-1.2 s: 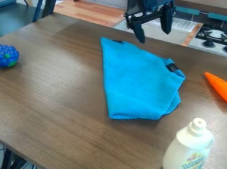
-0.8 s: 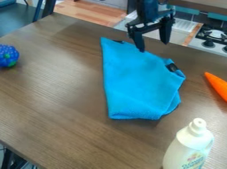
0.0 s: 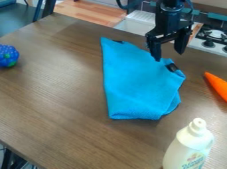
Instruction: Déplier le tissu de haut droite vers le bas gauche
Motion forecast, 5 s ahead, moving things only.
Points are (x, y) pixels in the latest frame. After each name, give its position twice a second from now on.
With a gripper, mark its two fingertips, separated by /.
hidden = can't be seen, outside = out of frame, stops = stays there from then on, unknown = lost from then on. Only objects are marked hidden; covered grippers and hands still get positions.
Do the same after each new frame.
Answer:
blue cloth: (138, 81) (138, 81) (139, 81) (140, 82) (140, 82) (139, 81) (137, 81) (135, 80) (129, 79) (118, 79) (109, 79)
black robot gripper: (158, 61)/(181, 54) (165, 68)/(186, 61) (169, 70)/(184, 65) (172, 73)/(181, 70) (173, 74)/(178, 72) (154, 56)/(160, 53) (132, 46)/(138, 43) (100, 43)/(105, 40) (80, 44)/(86, 42) (71, 46)/(77, 44) (66, 43)/(73, 42)

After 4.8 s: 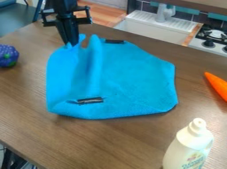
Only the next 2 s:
blue cloth: (110, 80) (108, 77) (106, 73) (107, 78) (107, 78)
black robot gripper: (68, 47)/(74, 46) (64, 38)/(70, 36) (57, 31)/(63, 29) (55, 34)/(71, 32) (56, 40)/(83, 36)

